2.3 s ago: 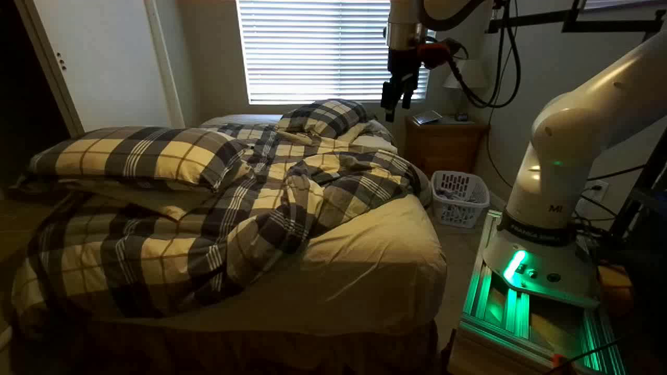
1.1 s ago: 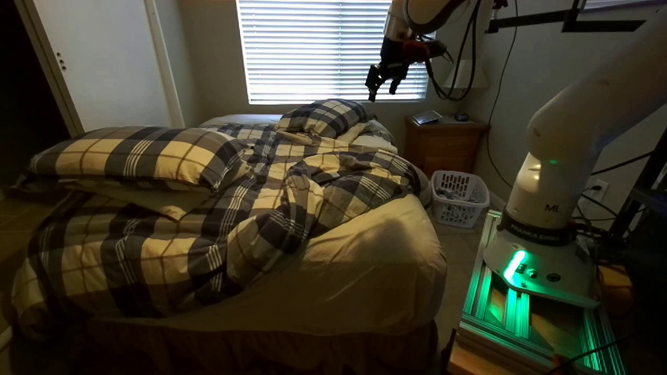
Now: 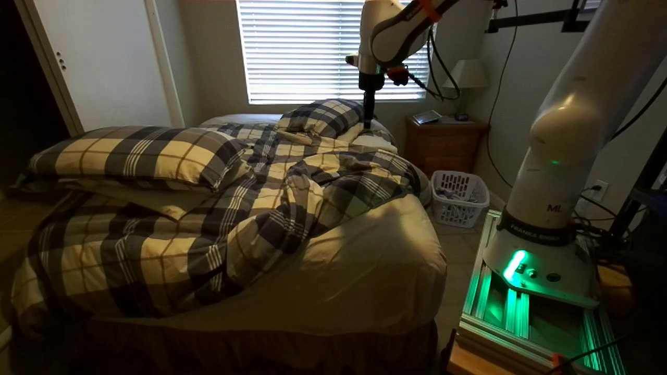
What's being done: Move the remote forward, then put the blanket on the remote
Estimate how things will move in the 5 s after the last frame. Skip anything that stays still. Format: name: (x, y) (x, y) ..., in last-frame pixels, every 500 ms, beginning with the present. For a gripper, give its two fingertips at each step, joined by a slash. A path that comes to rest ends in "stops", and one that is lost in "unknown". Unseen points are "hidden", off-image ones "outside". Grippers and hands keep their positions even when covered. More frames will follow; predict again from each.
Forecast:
gripper: (367, 114)/(367, 127) (358, 122)/(359, 135) (358, 122)/(359, 135) (355, 138)/(361, 150) (346, 145)/(355, 157) (339, 151)/(348, 164) (331, 160)/(339, 172) (328, 164)/(335, 177) (326, 170)/(331, 181) stops

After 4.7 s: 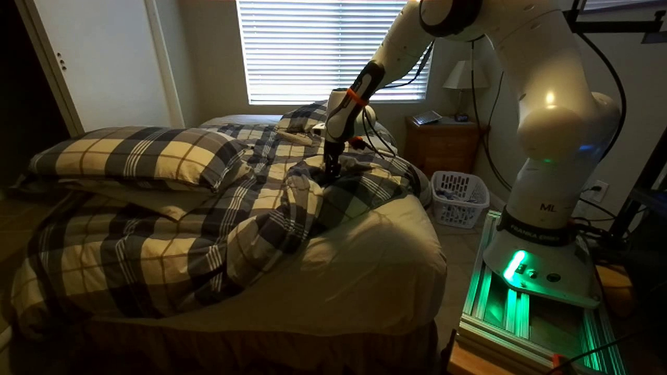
black remote: (327, 177) (332, 176) (340, 175) (348, 182) (359, 193) (354, 221) stops
gripper: (328, 174)/(331, 181) (332, 170)/(336, 177) (339, 168)/(343, 174) (347, 175)/(352, 180) (357, 187)/(363, 191) (365, 197)/(372, 200) (366, 197)/(375, 201) (361, 173)/(370, 181) (363, 134)/(364, 143) (360, 120)/(359, 130) (361, 115)/(355, 124)

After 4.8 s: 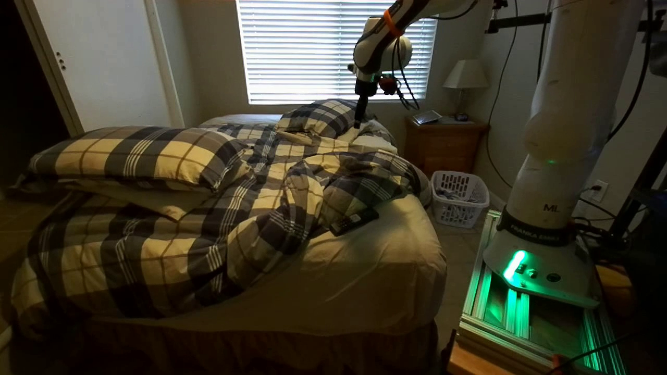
gripper: (361, 118)/(357, 128) (358, 115)/(348, 121) (349, 121)/(338, 126) (350, 131)/(338, 135) (356, 138)/(345, 143) (354, 138)/(343, 143) (349, 145)/(341, 148) (345, 150)/(343, 151) (346, 149)/(346, 149) (350, 142)/(350, 142) (365, 140)/(365, 140)

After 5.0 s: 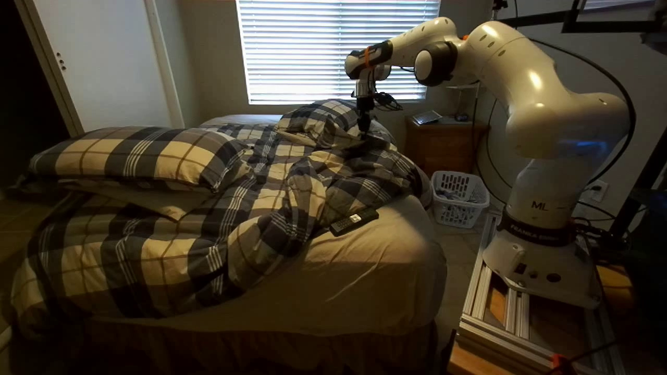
plaid blanket: (223, 220) (224, 219) (226, 219) (231, 219) (237, 222) (246, 230) (255, 237) stops
gripper: (365, 140)/(365, 140) (377, 137)/(377, 137) (388, 135)/(387, 136) (411, 139)/(411, 139) (435, 145)/(435, 145) (449, 150)/(449, 150) (456, 148)/(456, 149) (436, 149)/(432, 154) (427, 151)/(419, 158) (424, 151)/(415, 158) unknown

